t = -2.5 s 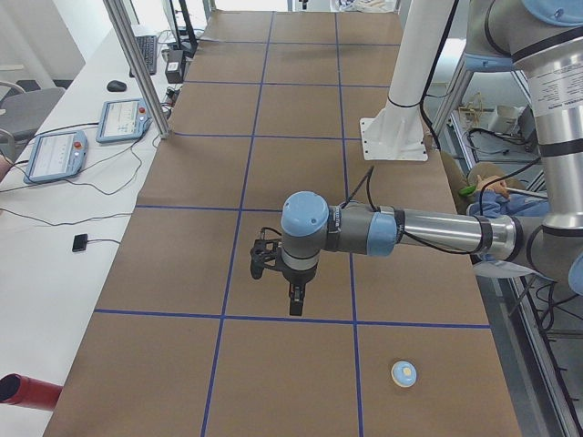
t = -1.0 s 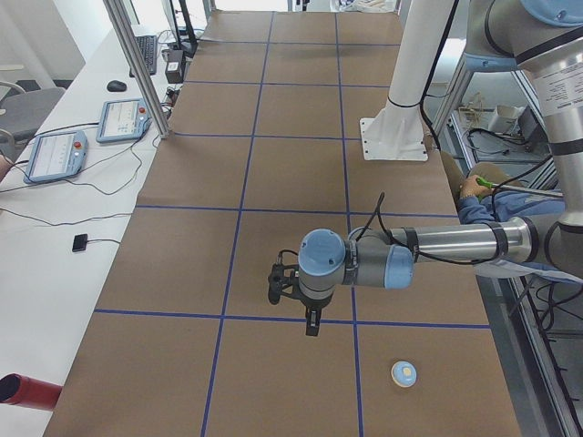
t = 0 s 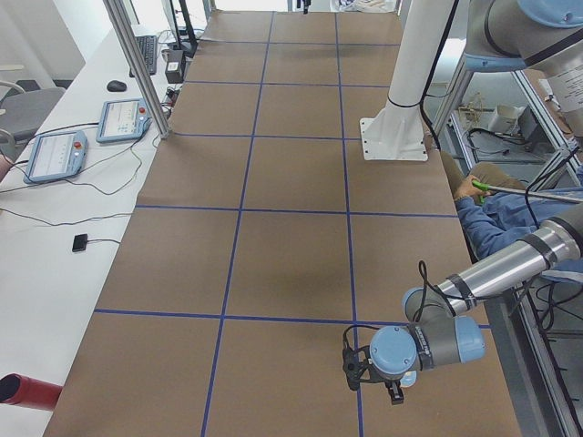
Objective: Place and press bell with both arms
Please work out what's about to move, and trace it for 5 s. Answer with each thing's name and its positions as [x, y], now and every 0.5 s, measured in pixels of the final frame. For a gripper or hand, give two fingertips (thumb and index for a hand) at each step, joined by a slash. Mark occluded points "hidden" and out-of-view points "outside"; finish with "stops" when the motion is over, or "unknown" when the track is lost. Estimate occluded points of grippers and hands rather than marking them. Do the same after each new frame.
seated person's hand: [479, 190]/[474, 180] [475, 190]/[469, 185] [470, 189]/[465, 189] [469, 188]/[463, 192] [470, 188]/[465, 192] [471, 188]/[466, 192] [472, 187]/[468, 191] [473, 186]/[469, 189] [472, 185]/[468, 189] [467, 184]/[464, 189] [465, 184]/[463, 189]
robot's left gripper: [393, 390]/[384, 354] [407, 388]/[390, 354] [417, 392]/[398, 360] [411, 386]/[393, 355] [383, 380]/[371, 347] [393, 378]/[384, 345] [414, 384]/[405, 351] [408, 389]/[400, 355] stops

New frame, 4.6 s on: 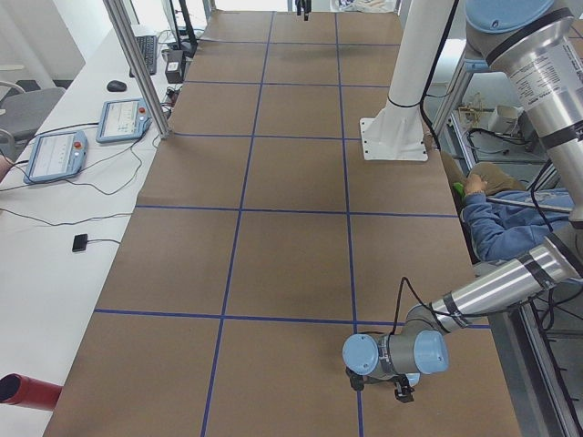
small blue bell with cream base: [407, 374] [407, 374] [407, 374] [408, 375] [408, 375] [407, 365] [407, 354] [374, 307] [329, 247] [286, 187] [287, 142]
seated person's hand: [465, 184]/[463, 189] [465, 184]/[463, 189] [464, 183]/[461, 188] [462, 181]/[457, 186] [460, 179]/[454, 184] stops
robot's left gripper: [411, 390]/[402, 356] [411, 389]/[402, 355] [412, 390]/[404, 357] [414, 391]/[405, 359] [414, 389]/[406, 360] [414, 386]/[408, 362] [415, 369]/[410, 346] [382, 323]/[378, 302] [323, 258]/[322, 241] [289, 194]/[288, 180] [289, 147]/[288, 136]

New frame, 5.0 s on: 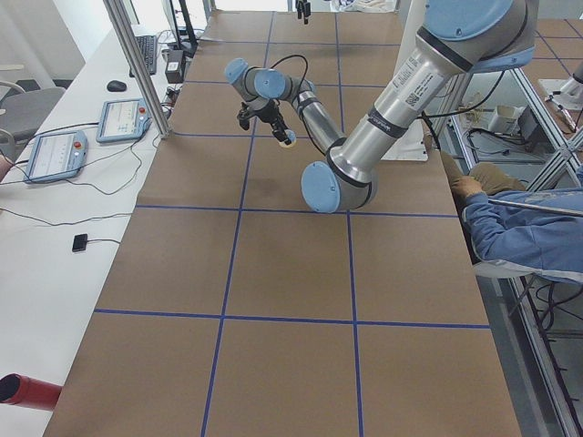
small blue bell with cream base: [287, 138] [284, 133] [280, 128] [280, 130] [281, 132] [281, 134] [281, 136] hidden hidden hidden hidden
robot's left gripper: [290, 145]/[288, 134] [287, 133]/[286, 124] [283, 132]/[282, 124] [283, 135]/[282, 127] [284, 136]/[283, 127] [281, 131]/[280, 119] [275, 140]/[275, 124] [277, 178]/[280, 159] [276, 202]/[281, 182] stops
robot's right gripper: [306, 26]/[301, 21] [306, 26]/[300, 21] [306, 26]/[300, 21] [307, 27]/[301, 22] [307, 27]/[301, 22] [301, 27]/[296, 23] [285, 34]/[283, 29] [280, 59]/[281, 53] [284, 96]/[285, 95] [281, 120]/[281, 120] [281, 127]/[281, 127]

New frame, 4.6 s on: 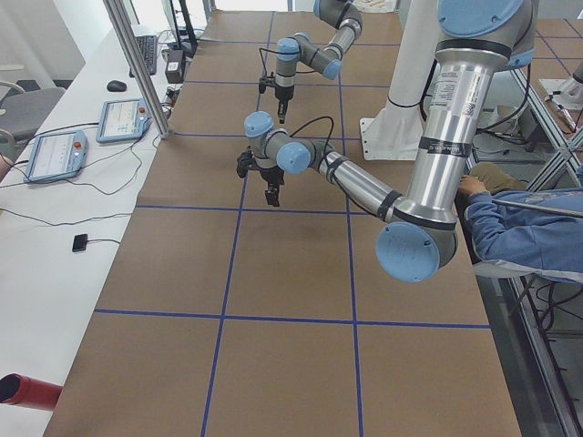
robot's left gripper: [277, 206]/[282, 186] [277, 206]/[282, 186] [277, 205]/[282, 185] [277, 205]/[282, 185] [275, 204]/[280, 184] [269, 217]/[276, 196] [265, 251]/[276, 227] [265, 294]/[278, 266] [269, 314]/[281, 284] [271, 312]/[280, 281] [273, 307]/[280, 275]
robot's right gripper: [281, 123]/[281, 123] [281, 128]/[281, 128] [280, 132]/[280, 132] [281, 114]/[281, 114] [285, 81]/[285, 81] [287, 53]/[287, 46] [292, 26]/[291, 18] [296, 11]/[294, 5] stops

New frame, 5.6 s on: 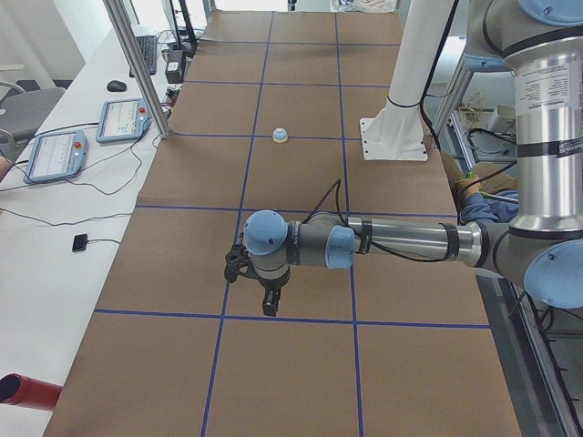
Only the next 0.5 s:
seated person's hand: [470, 179]/[462, 182] [479, 174]/[469, 171]

